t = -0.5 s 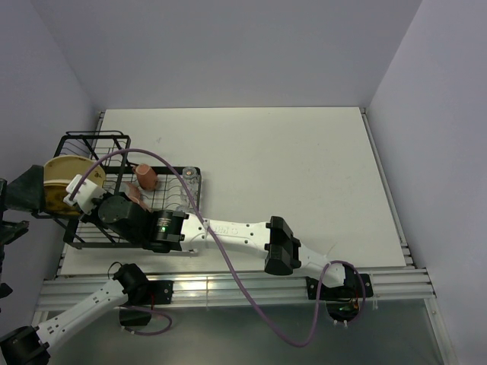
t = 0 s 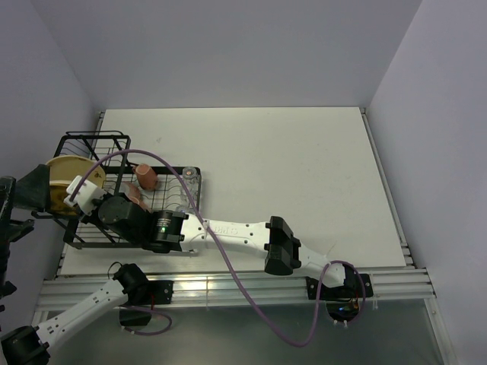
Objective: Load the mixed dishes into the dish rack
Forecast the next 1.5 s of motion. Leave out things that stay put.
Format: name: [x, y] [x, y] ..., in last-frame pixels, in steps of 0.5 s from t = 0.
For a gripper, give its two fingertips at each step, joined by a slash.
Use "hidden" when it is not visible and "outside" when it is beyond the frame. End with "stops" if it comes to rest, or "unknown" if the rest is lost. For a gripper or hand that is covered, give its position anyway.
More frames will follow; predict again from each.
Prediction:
robot's left gripper: [46, 163]/[12, 172] [59, 164]/[30, 171] [70, 160]/[45, 165] [182, 143]/[197, 137]
robot's right gripper: [88, 204]/[93, 198] [89, 221]/[100, 203] [138, 206]/[154, 187] [237, 216]/[259, 209]

